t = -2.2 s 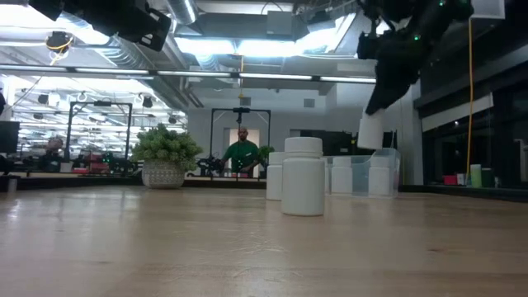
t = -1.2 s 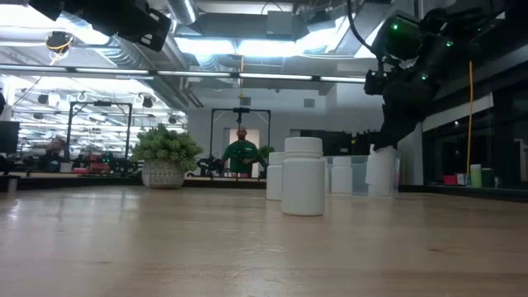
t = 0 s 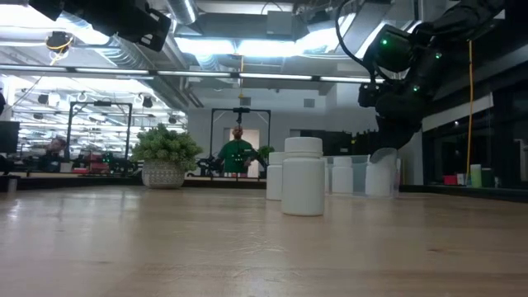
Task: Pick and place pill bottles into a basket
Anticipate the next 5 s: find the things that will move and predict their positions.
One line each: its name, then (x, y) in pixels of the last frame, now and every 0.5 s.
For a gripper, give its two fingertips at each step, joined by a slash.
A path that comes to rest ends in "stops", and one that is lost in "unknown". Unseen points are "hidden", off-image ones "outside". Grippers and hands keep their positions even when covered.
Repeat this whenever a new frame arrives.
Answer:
white pill bottle: (280, 176) (280, 176) (280, 176) (280, 176) (280, 176) (280, 176) (280, 176) (280, 176) (279, 169) (277, 161) (279, 150)
robot's left gripper: (155, 27)/(155, 26) (155, 27)/(155, 26) (150, 40)/(150, 40) (153, 94)/(153, 94) (148, 97)/(148, 97) stops
robot's right gripper: (371, 162)/(374, 164) (366, 156)/(369, 159) (336, 114)/(338, 119) (328, 94)/(326, 102) (302, 122)/(301, 128) (291, 141)/(291, 144) (290, 158)/(292, 160) (278, 163)/(280, 162) (271, 161)/(272, 159) (276, 163)/(276, 162) (273, 130)/(272, 133)

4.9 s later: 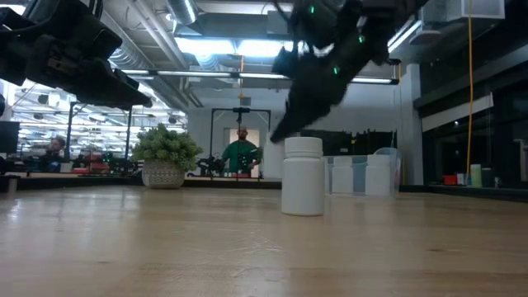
white pill bottle: (276, 155) (290, 131) (304, 106) (324, 109) (333, 125) (342, 153) (345, 168) (344, 173) stops
robot's right gripper: (273, 144)/(273, 145) (272, 94)/(271, 99) (299, 91)/(300, 95) (322, 95)/(326, 97) (326, 111)/(331, 114) (334, 139)/(341, 140) (337, 154)/(344, 155) (335, 162)/(342, 162) stops

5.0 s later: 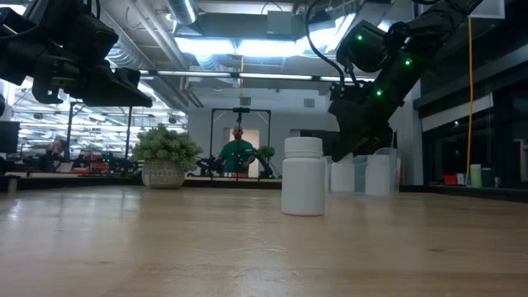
robot's left gripper: (150, 102)/(150, 102) (150, 102)/(150, 102) (150, 102)/(150, 102) (150, 102)/(150, 102) (150, 102)/(150, 102) (154, 91)/(154, 91) (150, 78)/(150, 78) stops
robot's right gripper: (333, 161)/(341, 161) (334, 162)/(343, 162) (333, 161)/(341, 161) (330, 147)/(338, 147) (311, 107)/(314, 108) (319, 87)/(319, 88) (334, 78)/(334, 78) (336, 58)/(332, 72) (327, 90)/(318, 116) (313, 146)/(310, 158) (305, 143)/(304, 155)

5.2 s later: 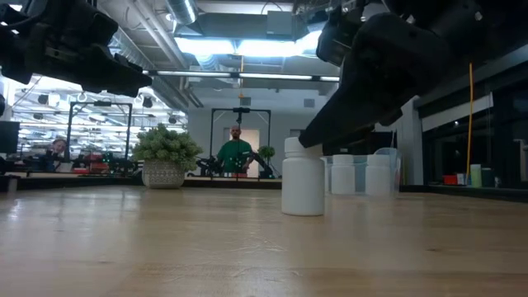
white pill bottle: (303, 177) (303, 177) (302, 176) (298, 170) (288, 131) (303, 87) (315, 74) (321, 80) (318, 101) (314, 125) (314, 151)
robot's left gripper: (150, 81)/(150, 81) (150, 81)/(150, 81) (150, 81)/(150, 81) (150, 81)/(150, 81) (149, 83)/(149, 83) (148, 86)/(148, 86) (150, 80)/(150, 80) (159, 87)/(159, 87) stops
robot's right gripper: (303, 143)/(302, 155) (300, 149)/(298, 155) (299, 150)/(298, 154) (296, 142)/(295, 147) (283, 108)/(280, 118) (303, 62)/(300, 71) (315, 51)/(315, 58) (318, 68)/(322, 72) (311, 88)/(314, 91) (308, 108)/(312, 111) (308, 138)/(313, 139)

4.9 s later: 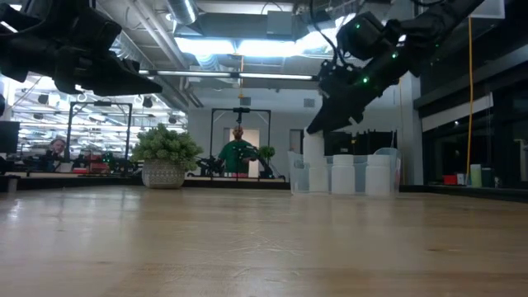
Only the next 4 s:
white pill bottle: (314, 146) (317, 173) stops
robot's left gripper: (161, 89)/(161, 89) (161, 89)/(161, 89) (161, 89)/(161, 89) (161, 89)/(161, 89) (162, 79)/(162, 79) (144, 67)/(144, 67) (143, 74)/(143, 74) (143, 64)/(143, 64) unknown
robot's right gripper: (309, 131)/(313, 133) (308, 160)/(313, 160) (307, 160)/(314, 161) (308, 144)/(316, 146) (317, 74)/(318, 75) (349, 71)/(348, 71) (393, 58)/(393, 58) (406, 77)/(406, 78) unknown

